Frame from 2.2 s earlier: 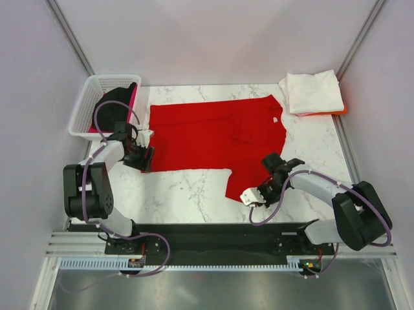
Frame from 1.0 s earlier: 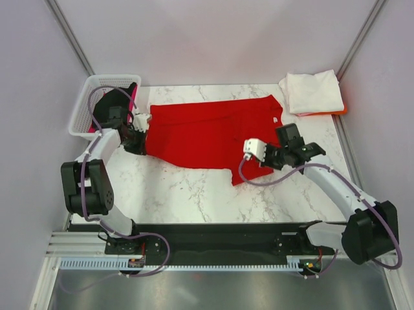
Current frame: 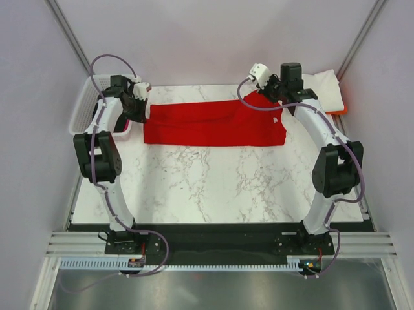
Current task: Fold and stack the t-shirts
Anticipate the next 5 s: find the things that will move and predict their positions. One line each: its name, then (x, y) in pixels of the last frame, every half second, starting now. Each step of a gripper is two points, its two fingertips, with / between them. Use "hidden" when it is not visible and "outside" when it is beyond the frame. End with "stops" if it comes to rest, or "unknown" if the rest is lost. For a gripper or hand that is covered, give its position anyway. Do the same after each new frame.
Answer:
red t-shirt: (218, 122) (218, 121) (217, 120) (217, 121) (217, 121) (217, 122) (220, 146) (220, 150) stops
robot's left gripper: (146, 122)/(146, 122) (147, 121)/(147, 121) (146, 117)/(146, 117) (146, 118)/(154, 121) (152, 131)/(159, 134) (152, 133)/(159, 137) (149, 157)/(155, 160) (174, 109)/(181, 114) (215, 119)/(219, 120) (237, 128)/(241, 130) (239, 130)/(243, 133)
robot's right gripper: (264, 91)/(264, 91) (258, 87)/(258, 87) (261, 84)/(261, 84) (266, 91)/(273, 85) (270, 126)/(276, 121) (271, 136)/(276, 132) (279, 163)/(283, 159) (276, 131)/(281, 125) (270, 138)/(275, 134) (269, 154)/(274, 150) (272, 164)/(276, 160)

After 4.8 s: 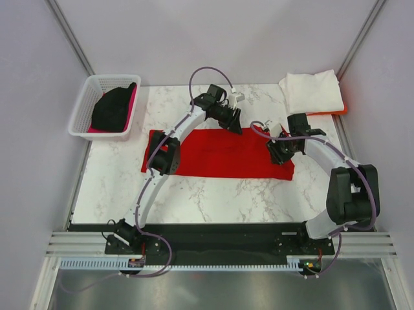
robot's left gripper: (238, 132)/(242, 134) (241, 130)/(245, 132) (242, 129)/(246, 131) (243, 132)/(245, 133) (244, 133)/(244, 133) (243, 130)/(243, 130) (238, 128)/(238, 128) (230, 124)/(232, 126) (203, 116)/(210, 123) (163, 150)/(168, 158) (161, 156)/(165, 163)
robot's right gripper: (271, 162)/(275, 158) (273, 166)/(277, 162) (273, 166)/(277, 162) (273, 166)/(277, 162) (273, 165)/(277, 161) (274, 164)/(278, 161) (275, 168)/(279, 164) (275, 166)/(278, 162) (277, 132)/(282, 128) (277, 155)/(281, 150) (266, 149)/(270, 144)

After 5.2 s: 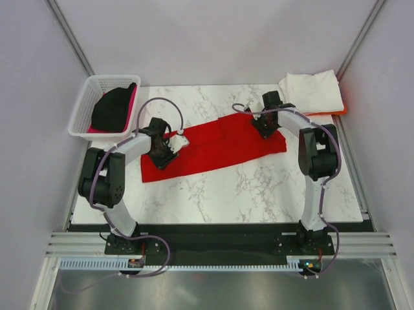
robot's left gripper: (160, 162)/(165, 169) (169, 172)/(172, 179) (174, 167)/(176, 173) (189, 175)/(189, 182) (222, 190)/(221, 197) (222, 181)/(224, 195) (180, 169)/(193, 172) (176, 211)/(190, 206) (185, 210)/(194, 205) (189, 207)/(192, 205) (189, 201)/(189, 201)
robot's right gripper: (263, 137)/(267, 133) (255, 112)/(260, 107) (247, 123)/(253, 120) (236, 121)/(242, 116) (227, 115)/(233, 110) (231, 114)/(238, 108) (247, 151)/(257, 148) (247, 201)/(257, 204) (241, 204)/(250, 208) (238, 204)/(245, 208) (242, 202)/(242, 202)

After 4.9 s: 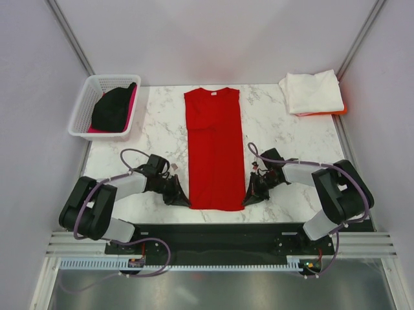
red t-shirt: (215, 150) (214, 133) (214, 129) stops
robot's left gripper: (190, 204)/(190, 204) (185, 169)/(185, 169) (188, 144)/(188, 144) (186, 135)/(191, 132) (179, 160)/(188, 154) (181, 156)/(189, 151) (183, 132)/(189, 130) (183, 132)/(188, 131) (183, 131)/(188, 130) (185, 134)/(187, 133) (187, 134)/(187, 134)
robot's right gripper: (242, 205)/(242, 205) (241, 164)/(241, 164) (238, 143)/(238, 143) (232, 128)/(237, 131) (246, 149)/(252, 153) (244, 139)/(249, 140) (236, 126)/(241, 126) (228, 128)/(233, 128) stops

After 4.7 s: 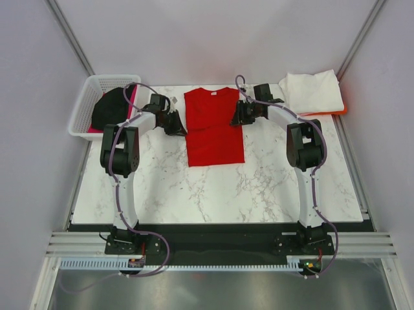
robot's left gripper: (186, 134)/(187, 134) (187, 134)/(187, 134) (188, 133)/(188, 133) (190, 130)/(190, 130) (193, 122)/(193, 122) (180, 132)/(191, 129) (186, 164)/(195, 159) (195, 166)/(202, 162) (197, 165)/(202, 162) (199, 163)/(199, 163) (198, 162)/(198, 162)
robot's right gripper: (230, 125)/(235, 125) (231, 127)/(233, 126) (232, 126)/(232, 126) (238, 119)/(238, 119) (240, 119)/(240, 119) (255, 130)/(260, 130) (252, 156)/(255, 158) (247, 161)/(250, 162) (245, 159)/(248, 160) stops

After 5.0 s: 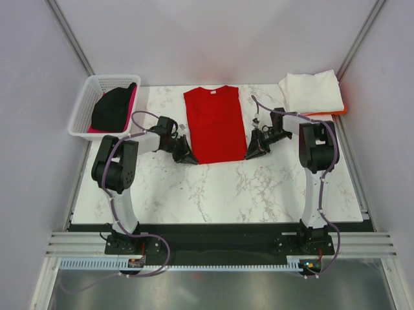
red t-shirt: (216, 125) (215, 125) (224, 130) (226, 130) (227, 122) (227, 119) (228, 119) (228, 119) (228, 118) (237, 113) (275, 97)
robot's left gripper: (198, 162)/(198, 162) (195, 158)/(195, 158) (193, 148)/(193, 148) (196, 134)/(196, 134) (202, 106)/(202, 106) (197, 97)/(207, 98) (207, 119)/(212, 120) (212, 135)/(216, 135) (212, 134)/(216, 134) (212, 133)/(217, 133) (214, 128)/(220, 130)
robot's right gripper: (244, 158)/(246, 158) (242, 159)/(242, 159) (250, 163)/(250, 163) (253, 141)/(253, 141) (251, 112)/(251, 112) (252, 108)/(259, 108) (259, 115)/(266, 117) (249, 117)/(255, 121) (241, 118)/(244, 120) (251, 114)/(251, 114) (293, 89)/(293, 89)

